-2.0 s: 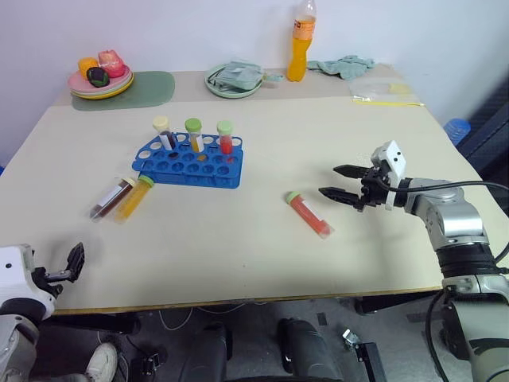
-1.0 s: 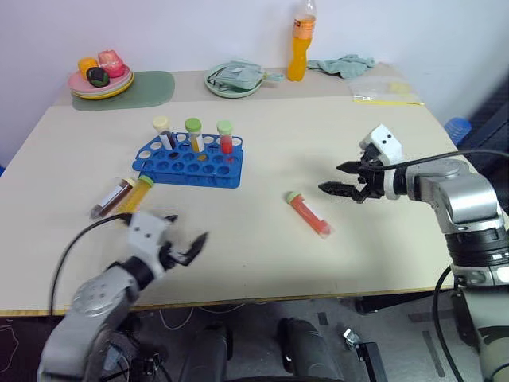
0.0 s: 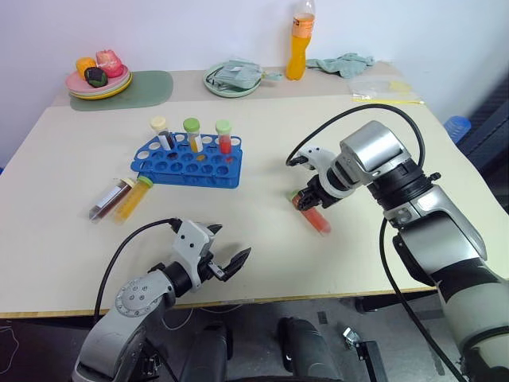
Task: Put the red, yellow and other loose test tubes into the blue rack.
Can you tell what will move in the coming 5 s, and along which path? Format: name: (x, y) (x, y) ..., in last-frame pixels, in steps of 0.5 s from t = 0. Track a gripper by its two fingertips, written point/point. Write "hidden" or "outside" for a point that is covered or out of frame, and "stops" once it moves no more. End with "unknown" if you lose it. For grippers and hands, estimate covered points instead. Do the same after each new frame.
red test tube with green cap: (309, 213) (216, 138) (212, 145) (210, 148) (214, 161) (215, 162) (215, 162) (210, 163) (223, 161) stops
yellow test tube with green cap: (134, 199) (127, 201) (127, 201) (127, 201) (126, 202) (125, 203) (125, 203) (122, 207) (141, 154) (188, 140) (196, 144)
dark brown test tube with cream cap: (112, 199) (105, 202) (105, 202) (105, 202) (105, 202) (105, 202) (104, 202) (97, 205) hidden (110, 197) (111, 196)
left gripper: (223, 225)/(251, 247) (177, 214)/(209, 227) (152, 203)/(187, 212) (152, 202)/(187, 211) (134, 195)/(168, 201) (113, 186)/(143, 194) (120, 189)/(146, 201) (119, 198)/(134, 205) (133, 152)/(150, 153) (179, 138)/(196, 138) (187, 139)/(203, 140)
right gripper: (297, 208)/(305, 194) (204, 133)/(222, 123) (201, 139)/(218, 133) (199, 144)/(216, 137) (195, 151)/(222, 132) (200, 160)/(225, 131) (209, 188)/(229, 154) (213, 199)/(232, 164) (223, 204)/(242, 173) (225, 207)/(244, 177) (227, 204)/(247, 176)

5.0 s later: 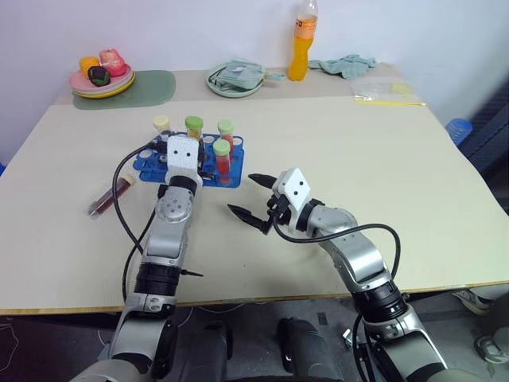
yellow test tube with green cap: (196, 144) (192, 152) (188, 160) (189, 160) (181, 161) (183, 161) (190, 160) stops
dark brown test tube with cream cap: (111, 196) (111, 196) hidden (110, 197) (102, 201) (83, 135) (150, 133) (157, 139) (160, 141) (155, 141) (154, 141)
left gripper: (187, 139)/(203, 140) (182, 146)/(204, 146) (94, 111)/(144, 113) (65, 149)/(101, 187) (101, 192)/(120, 202) (75, 133)/(92, 135) (140, 129)/(158, 128) (148, 134)/(168, 133) (151, 135)/(170, 134) (121, 148)/(161, 142) (126, 149)/(170, 144)

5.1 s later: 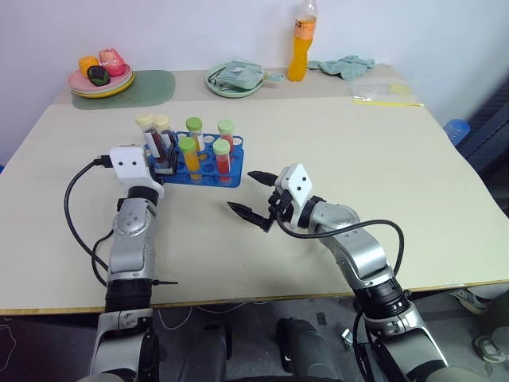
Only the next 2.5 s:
dark brown test tube with cream cap: (154, 141) (154, 141) (157, 140) (156, 141) (157, 150) (158, 161)
left gripper: (130, 148)/(173, 144) (135, 140)/(177, 138) (148, 139)/(169, 138) (147, 142)/(165, 141) (147, 149)/(167, 148) (140, 157)/(175, 154)

